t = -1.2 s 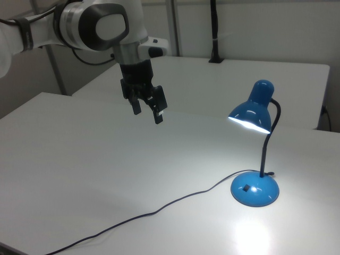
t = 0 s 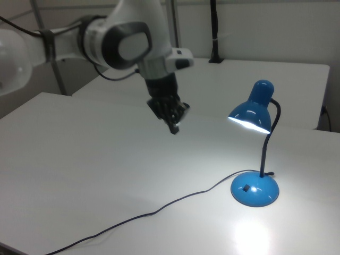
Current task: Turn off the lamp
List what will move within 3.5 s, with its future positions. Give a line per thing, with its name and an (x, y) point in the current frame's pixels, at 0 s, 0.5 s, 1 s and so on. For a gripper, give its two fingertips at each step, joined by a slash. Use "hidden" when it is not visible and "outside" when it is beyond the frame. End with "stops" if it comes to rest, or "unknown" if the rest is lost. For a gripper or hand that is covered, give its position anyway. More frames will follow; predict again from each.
gripper: (177, 132)/(174, 132) (214, 160)/(214, 160) (231, 176)/(231, 176) (244, 186)/(244, 185) (249, 184)/(249, 184) (249, 187)/(248, 187) (248, 188)/(248, 188) (238, 188)/(238, 188)

